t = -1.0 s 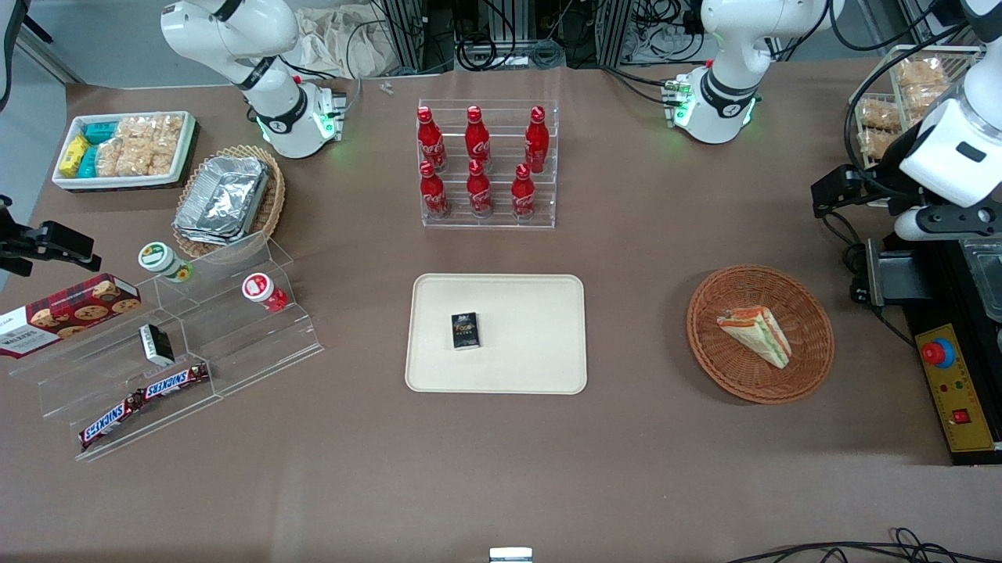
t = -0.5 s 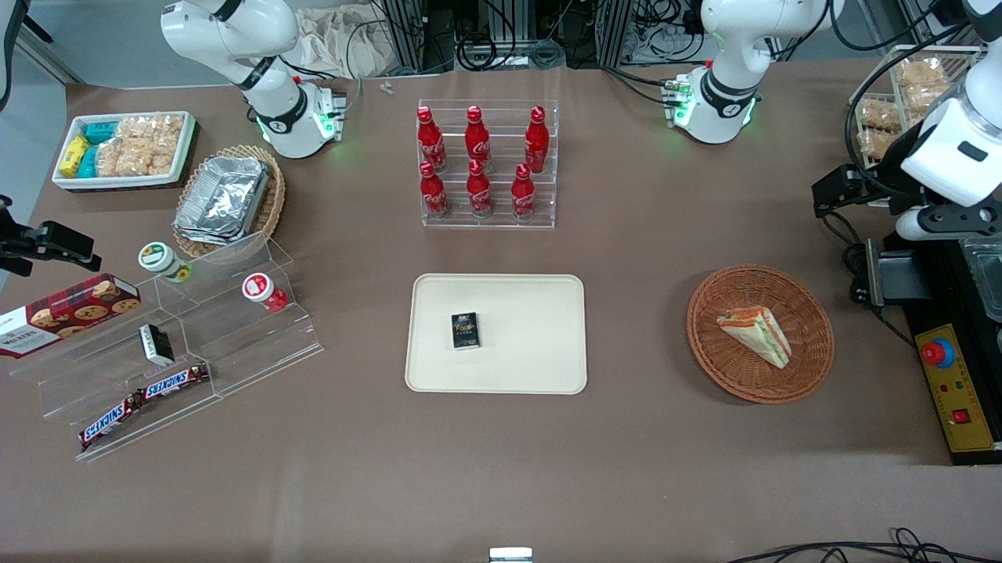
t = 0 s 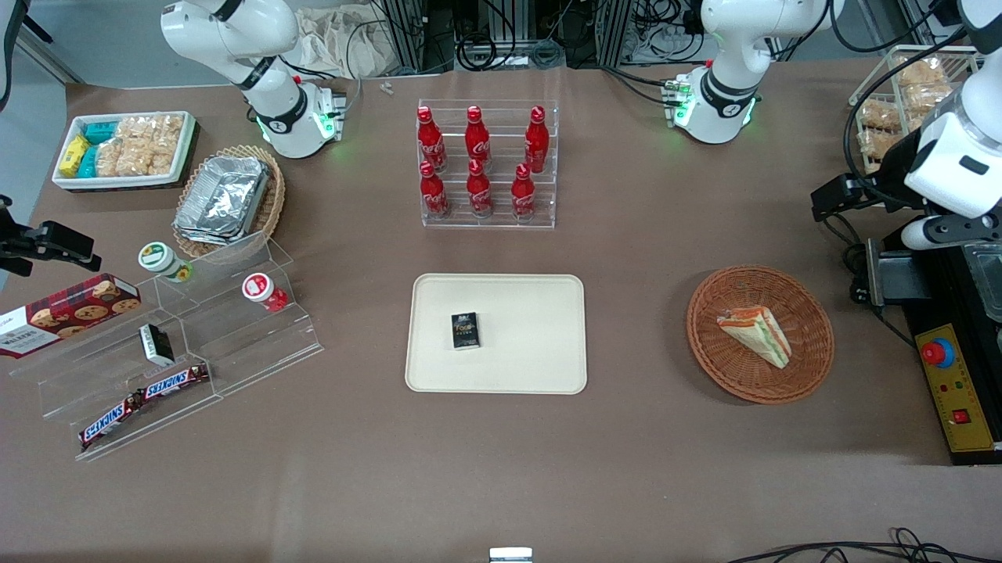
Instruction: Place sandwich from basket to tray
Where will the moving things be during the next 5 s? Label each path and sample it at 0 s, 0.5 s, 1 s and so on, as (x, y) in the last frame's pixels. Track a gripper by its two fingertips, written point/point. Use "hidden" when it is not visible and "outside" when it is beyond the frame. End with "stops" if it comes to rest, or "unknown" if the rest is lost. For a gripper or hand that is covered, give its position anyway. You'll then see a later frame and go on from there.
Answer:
wrapped triangular sandwich: (758, 333) (758, 333) (758, 333) (758, 333) (758, 333) (758, 333) (758, 333) (758, 332) (759, 316) (752, 301) (673, 292)
gripper: (815, 226)/(879, 216) (806, 249)/(862, 231) (786, 291)/(828, 264) (764, 320)/(794, 289) (755, 335)/(780, 301) (746, 339)/(769, 305) (742, 341)/(764, 309) (748, 336)/(756, 323) (770, 322)/(776, 315) (746, 294)/(753, 289) (664, 275)/(673, 273)

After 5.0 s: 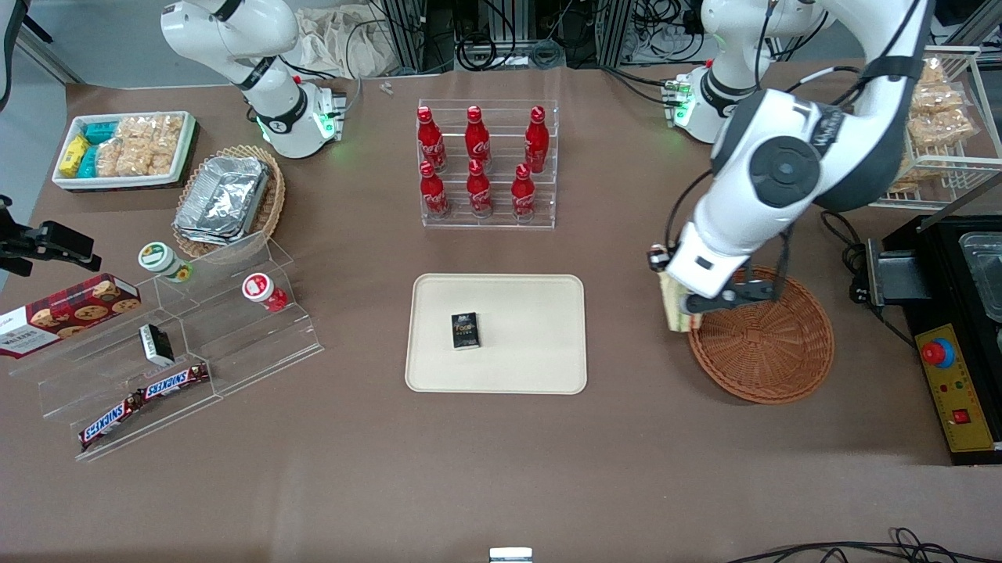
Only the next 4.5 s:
wrapped triangular sandwich: (676, 291) (629, 302) (582, 314) (568, 329) (564, 338) stops
gripper: (670, 276)/(679, 274) (601, 283)/(610, 284) (570, 296)/(579, 296) (558, 318)/(566, 318) (556, 325)/(564, 325) (556, 326)/(566, 326) (546, 326)/(575, 325) (543, 333)/(586, 331) (598, 332)/(648, 323) (670, 295)/(726, 289)

